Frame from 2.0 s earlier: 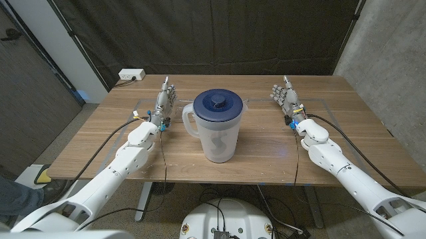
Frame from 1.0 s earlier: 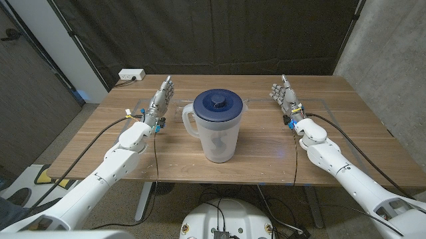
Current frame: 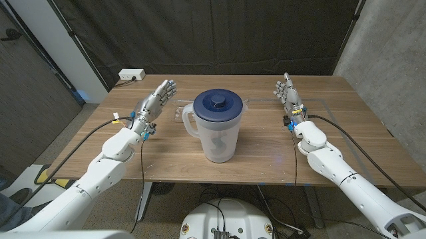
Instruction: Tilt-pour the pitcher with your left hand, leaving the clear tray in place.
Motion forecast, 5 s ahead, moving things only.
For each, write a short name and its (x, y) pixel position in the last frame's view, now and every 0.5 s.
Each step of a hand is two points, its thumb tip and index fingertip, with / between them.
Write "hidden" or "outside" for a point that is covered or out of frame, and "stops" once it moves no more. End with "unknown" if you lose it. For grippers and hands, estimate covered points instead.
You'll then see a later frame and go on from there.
left robot hand: (166, 80)/(173, 81) (168, 90)/(173, 88) (171, 101)/(177, 95) (174, 112)/(178, 99) (178, 120)/(181, 104) (184, 122)/(185, 107) (190, 124)/(188, 109) (191, 122)/(189, 110) (190, 120)/(190, 110) (191, 118)/(191, 107) (193, 114)/(194, 106)
right robot hand: (286, 73)/(278, 82) (280, 74)/(274, 84) (279, 75)/(272, 84) (276, 76)/(271, 85) (275, 76)/(270, 85) (277, 78)/(271, 87) (279, 79)/(273, 88) (280, 81)/(274, 89) (281, 81)/(275, 90) (283, 82)/(277, 91) (286, 83)/(280, 93)

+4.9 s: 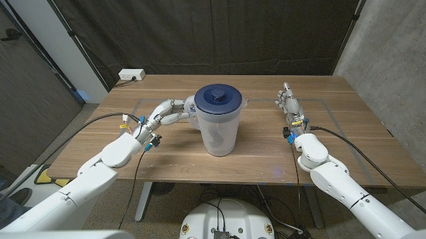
translucent pitcher with blue lid: (217, 118) (216, 116) (211, 111) (205, 105) (196, 99) (184, 95) (171, 90) (165, 85) (160, 79) (156, 74) (155, 72)
left robot hand: (194, 115)/(194, 106) (192, 112)/(194, 104) (188, 105)/(189, 99) (182, 98)/(184, 92) (174, 92)/(175, 85) (162, 89)/(162, 83) (149, 84)/(150, 78) (142, 77)/(143, 70) (138, 68)/(139, 62) (136, 62)/(136, 56) (135, 59)/(136, 53)
right robot hand: (285, 83)/(280, 92) (288, 84)/(282, 94) (289, 85)/(282, 94) (288, 86)/(281, 95) (287, 85)/(279, 94) (284, 82)/(277, 91) (280, 80)/(274, 89) (279, 79)/(273, 88) stops

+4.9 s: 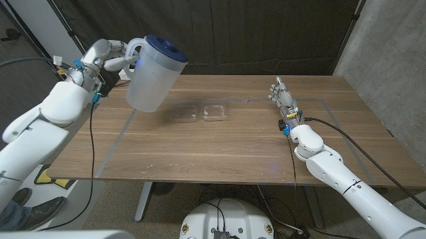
translucent pitcher with blue lid: (154, 72) (155, 72) (155, 71) (156, 71) (156, 71) (158, 71) (162, 70) (167, 70) (171, 72) (176, 75) (177, 77)
left robot hand: (134, 59)/(135, 53) (139, 57)/(140, 51) (144, 54)/(146, 49) (150, 53)/(152, 48) (154, 53)/(156, 47) (159, 53)/(161, 47) (165, 52)/(168, 47) (172, 52)/(175, 47) (179, 55)/(183, 50) (185, 58)/(190, 54) (189, 61)/(194, 57)
right robot hand: (278, 76)/(272, 86) (278, 77)/(272, 86) (278, 78)/(272, 86) (278, 78)/(272, 86) (278, 78)/(272, 86) (278, 79)/(272, 87) (280, 80)/(274, 88) (283, 80)/(276, 88) stops

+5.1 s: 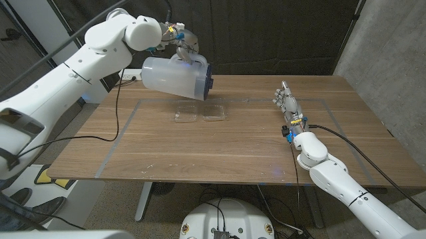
translucent pitcher with blue lid: (178, 77) (178, 78) (179, 75) (178, 71) (180, 68) (187, 66) (193, 68) (199, 72) (205, 77) (210, 85) (216, 94)
left robot hand: (190, 62)/(194, 57) (190, 62)/(194, 57) (185, 57)/(189, 52) (180, 52)/(184, 47) (177, 49)/(180, 44) (175, 48)/(179, 43) (178, 52)/(181, 46) (182, 58)/(185, 52) (187, 64)/(189, 59) (192, 72)/(193, 67) (196, 81)/(197, 75)
right robot hand: (284, 82)/(277, 90) (282, 82)/(276, 90) (281, 82)/(275, 90) (281, 81)/(274, 90) (281, 80)/(274, 88) (284, 78)/(275, 86) (284, 76)/(275, 85) (284, 75)/(274, 84) (283, 74)/(273, 83) (281, 72)/(271, 82) (276, 72)/(268, 81)

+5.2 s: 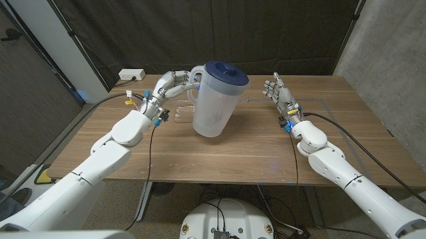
translucent pitcher with blue lid: (218, 97) (224, 103) (226, 107) (225, 110) (224, 115) (224, 116) (222, 118) (220, 120) stops
left robot hand: (198, 84)/(198, 78) (204, 92)/(203, 85) (205, 97)/(204, 90) (204, 101)/(202, 94) (203, 106)/(201, 100) (202, 109)/(200, 102) (199, 108)/(198, 102) (196, 107)/(196, 102) stops

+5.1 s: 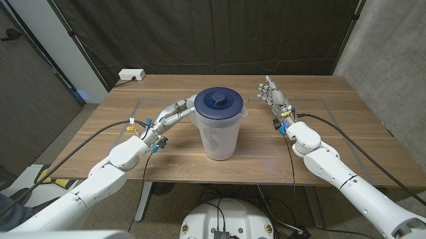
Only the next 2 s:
left robot hand: (194, 109)/(193, 102) (192, 109)/(191, 100) (186, 106)/(187, 97) (176, 96)/(176, 89) (171, 84)/(171, 79)
right robot hand: (267, 76)/(260, 84) (265, 75)/(258, 84) (264, 74)/(258, 83) (267, 73)/(259, 82) (275, 70)/(266, 80)

